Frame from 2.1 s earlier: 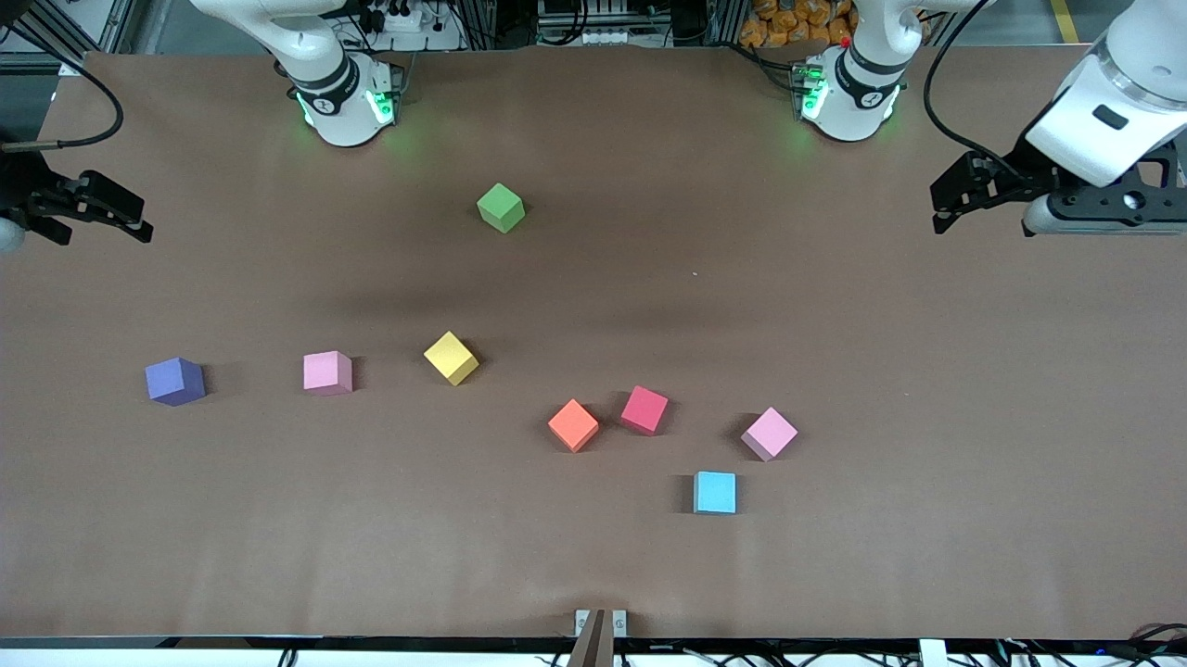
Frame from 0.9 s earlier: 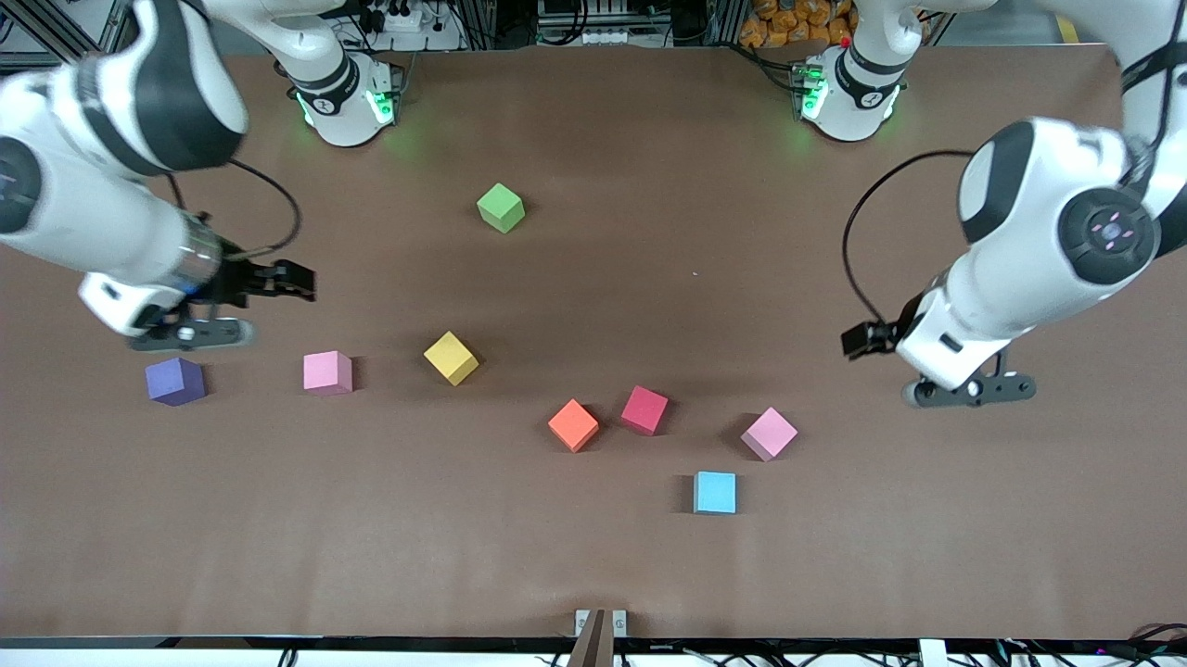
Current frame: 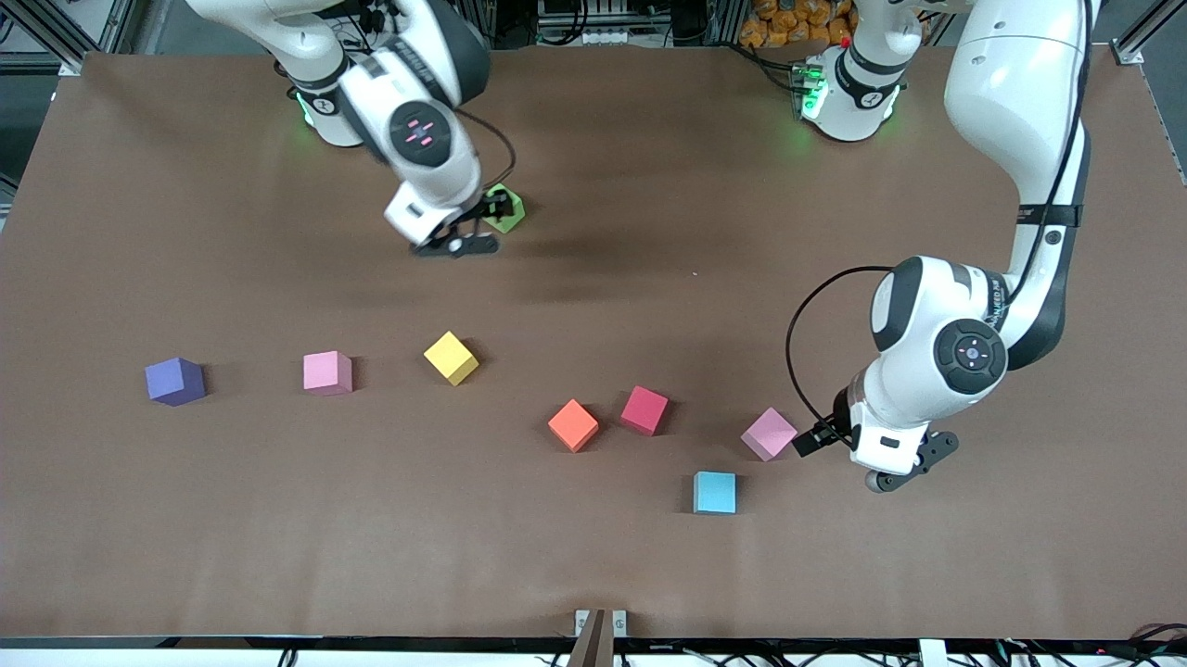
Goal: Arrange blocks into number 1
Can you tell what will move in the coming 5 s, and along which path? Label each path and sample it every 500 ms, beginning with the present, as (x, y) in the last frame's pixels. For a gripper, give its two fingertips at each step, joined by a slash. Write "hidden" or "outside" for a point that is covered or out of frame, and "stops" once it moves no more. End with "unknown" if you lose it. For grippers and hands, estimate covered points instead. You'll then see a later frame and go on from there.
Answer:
green block: (501, 208) (501, 208) (501, 208) (501, 208) (501, 208) (527, 211) (560, 185) (584, 187) hidden hidden hidden
robot's left gripper: (804, 446)/(849, 419) (776, 442)/(810, 404) (772, 447)/(805, 409) (768, 451)/(800, 413) (759, 459)/(789, 421) stops
robot's right gripper: (440, 221)/(493, 217) (470, 190)/(518, 201) (478, 186)/(518, 205) (485, 190)/(523, 208) (492, 193)/(520, 207) (519, 193)/(543, 201) (548, 168)/(573, 170) (571, 172)/(597, 171) (568, 186)/(595, 186) (556, 190)/(601, 193) (518, 252)/(566, 267)

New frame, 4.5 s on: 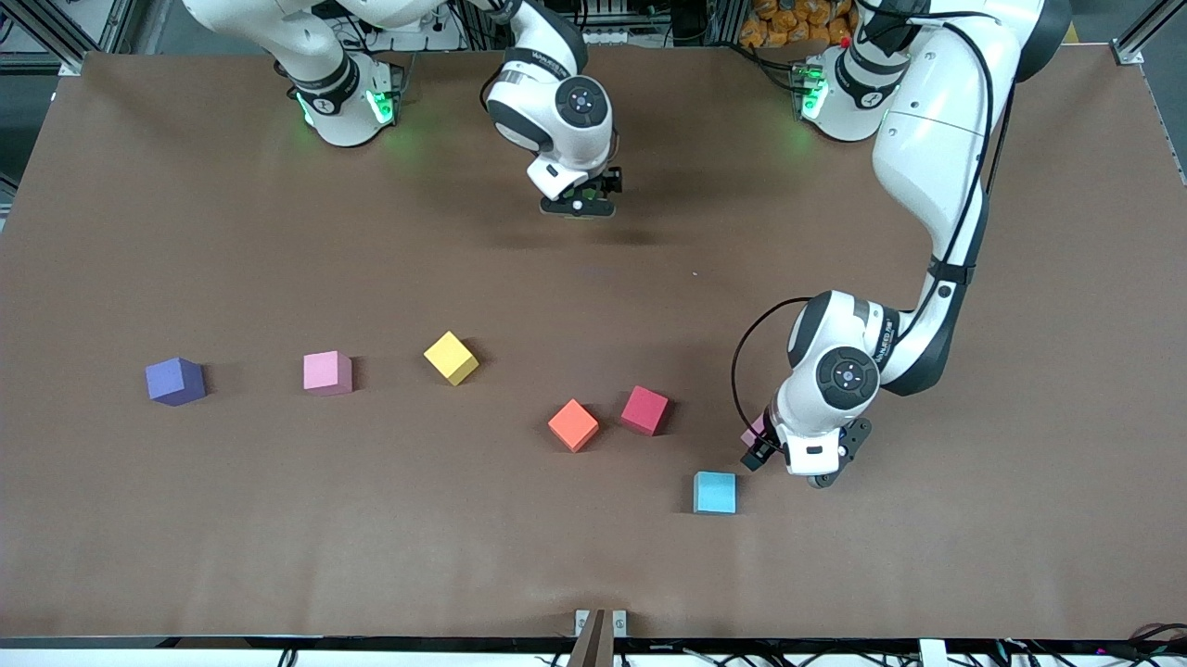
pink block: (770, 434) (770, 434) (770, 434) (770, 434) (760, 428) (744, 415) hidden (568, 267) (566, 247) (573, 245) (574, 238)
yellow block: (451, 358) (451, 358) (451, 358) (451, 358) (451, 358) (451, 357) (447, 354) (427, 354) (399, 357) (393, 358) (386, 358)
robot's left gripper: (752, 457)/(782, 419) (754, 458)/(783, 420) (754, 458)/(783, 420) (753, 457)/(783, 419) (758, 451)/(776, 426) (731, 427)/(755, 406) (621, 352)/(650, 336) (552, 271)/(582, 264) (547, 244)/(576, 243) (557, 242)/(585, 244) (557, 238)/(585, 241)
robot's right gripper: (557, 191)/(603, 194) (509, 261)/(557, 277) (404, 333)/(448, 359) (408, 341)/(450, 367) (420, 346)/(459, 371) (423, 349)/(460, 374) (433, 353)/(459, 370) (413, 355)/(439, 370) (377, 359)/(403, 375) (373, 359)/(400, 376) (364, 360)/(390, 376)

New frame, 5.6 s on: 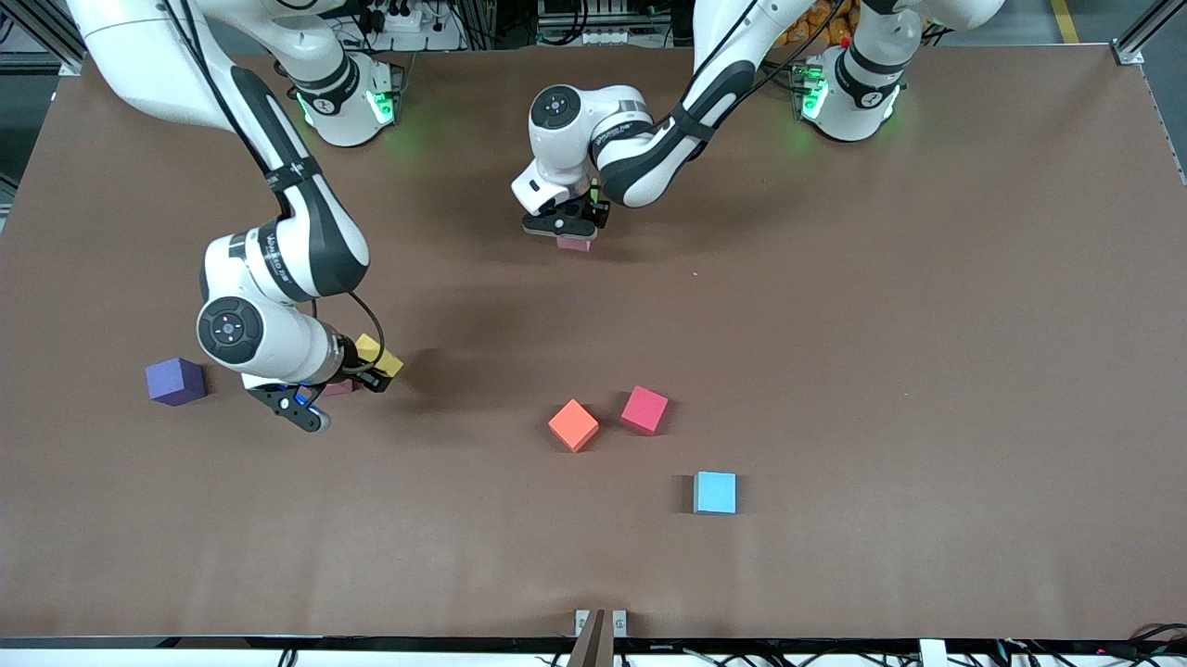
yellow block: (377, 359) (377, 359) (373, 359) (377, 358) (450, 332) (523, 299) (562, 272) (567, 265) (569, 260) stops
robot's left gripper: (559, 228)/(586, 231) (558, 224)/(586, 228) (551, 235)/(597, 233) (611, 337)/(660, 321) (657, 398)/(701, 372) (655, 421)/(689, 385) (649, 419)/(675, 378) (645, 424)/(666, 382) (642, 427)/(663, 385) stops
robot's right gripper: (355, 361)/(382, 377) (356, 360)/(382, 376) (354, 359)/(380, 375) (352, 359)/(378, 376) (429, 336)/(459, 344) (504, 299)/(535, 300) (542, 278)/(572, 275) (548, 278)/(576, 276) (552, 270)/(581, 270) (555, 262)/(584, 261) (551, 261)/(587, 261)

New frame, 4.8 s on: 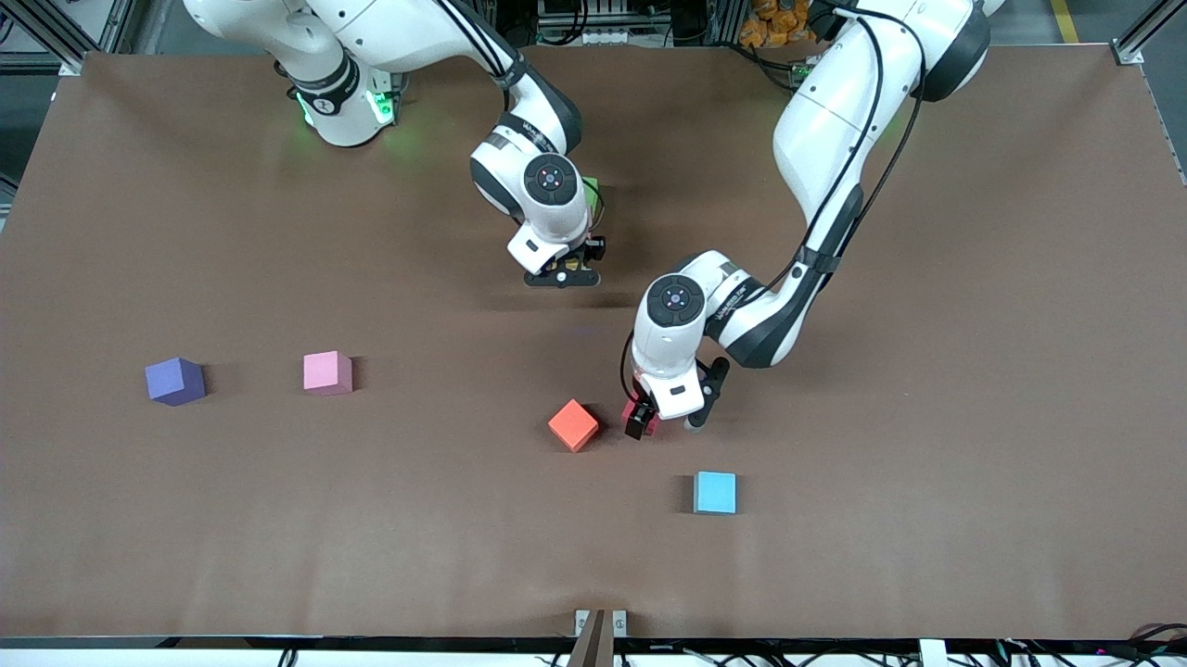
red block: (644, 409) (623, 389) (602, 368) (582, 347) (570, 325) (564, 309) hidden hidden hidden hidden hidden
robot's left gripper: (638, 431)/(658, 390) (637, 428)/(654, 397) (628, 430)/(646, 405) (566, 358)/(594, 343) (548, 329)/(580, 325) (547, 315)/(577, 313) (549, 307)/(579, 306) (550, 300)/(579, 300) (548, 295)/(577, 296) (548, 288)/(577, 289) (537, 289)/(584, 289)
robot's right gripper: (554, 261)/(583, 260) (545, 271)/(592, 272) (459, 306)/(510, 316) (345, 346)/(392, 366) (287, 359)/(332, 381) (286, 363)/(318, 391) (301, 363)/(329, 397) (309, 354)/(332, 393) (306, 346)/(327, 387) stops

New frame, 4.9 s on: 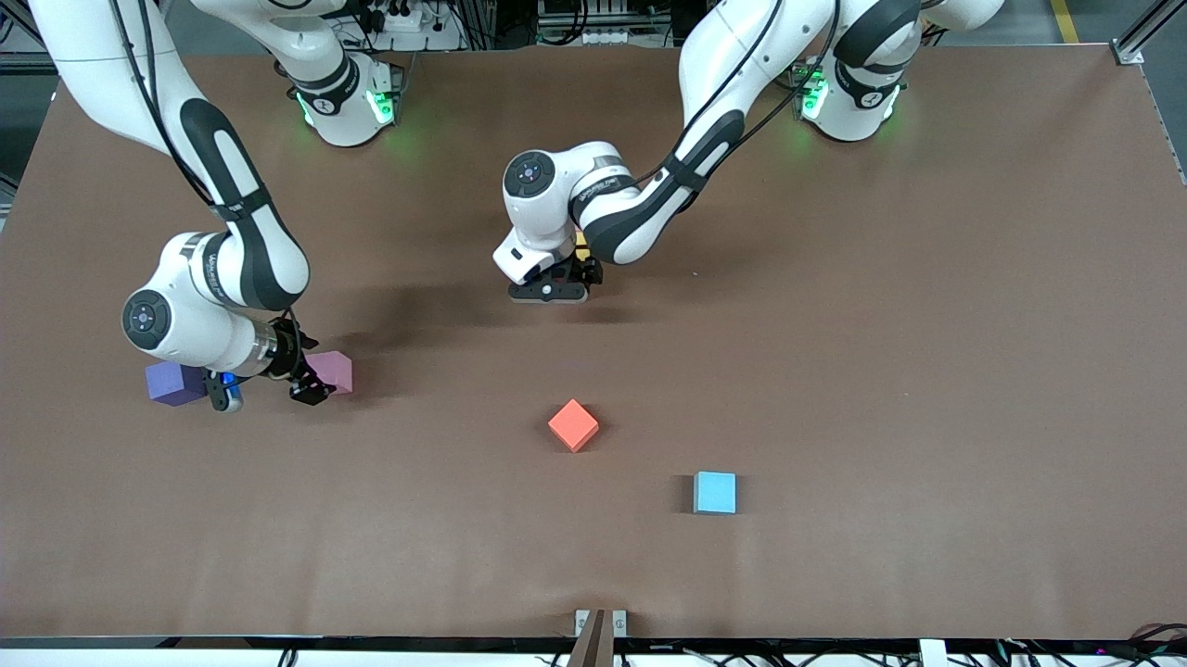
pink block: (328, 372) (328, 372) (336, 371) (383, 370) (452, 355) (512, 349) (537, 337) (553, 326) (563, 317) (561, 310) (560, 308)
robot's left gripper: (539, 287)/(585, 288) (560, 332)/(613, 324) (646, 389)/(699, 367) (710, 409)/(762, 379) (761, 400)/(813, 367) (790, 363)/(847, 336) (828, 319)/(893, 302) (873, 298)/(942, 283) (931, 281)/(1005, 271) (983, 269)/(1062, 264) (999, 252)/(1081, 246)
robot's right gripper: (314, 347)/(331, 389) (317, 346)/(333, 388) (324, 355)/(336, 383) (372, 357)/(389, 379) (439, 340)/(465, 355) (495, 338)/(526, 345) (520, 333)/(551, 335) (541, 319)/(571, 320) (545, 313)/(575, 313) (547, 304)/(576, 305) (539, 303)/(581, 305)

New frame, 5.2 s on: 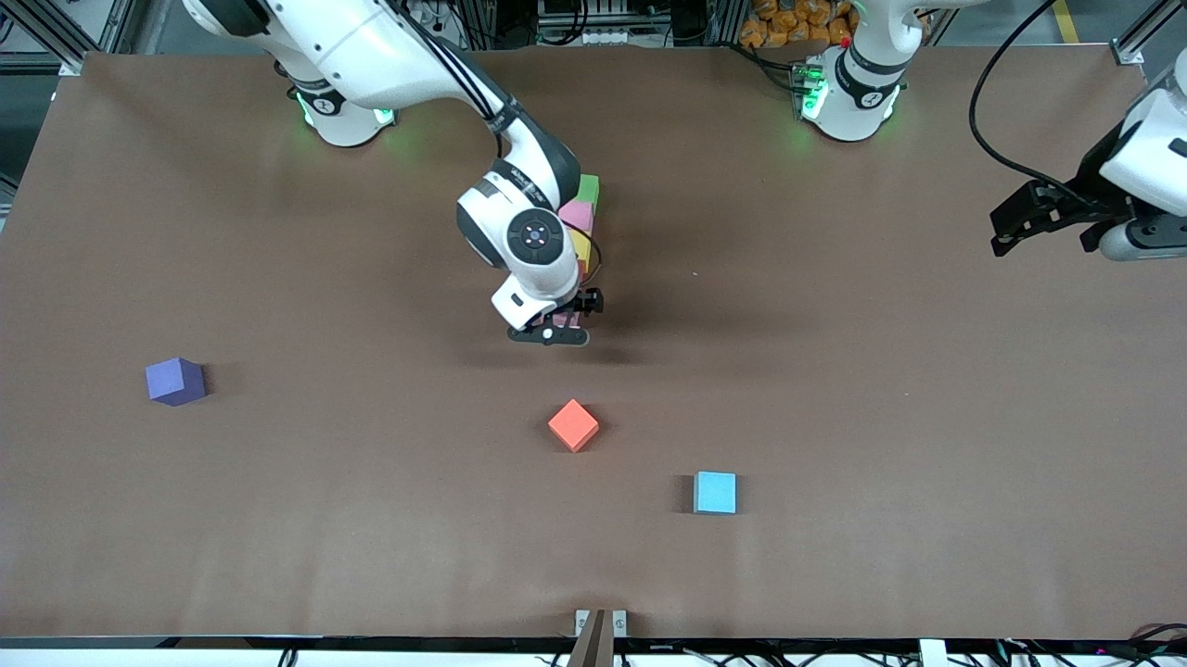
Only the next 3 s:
robot's right gripper: (537, 308)/(585, 310) (478, 312)/(533, 321) (289, 302)/(352, 315) (147, 274)/(219, 278) (109, 272)/(180, 273) (107, 272)/(178, 272) (87, 260)/(161, 259)

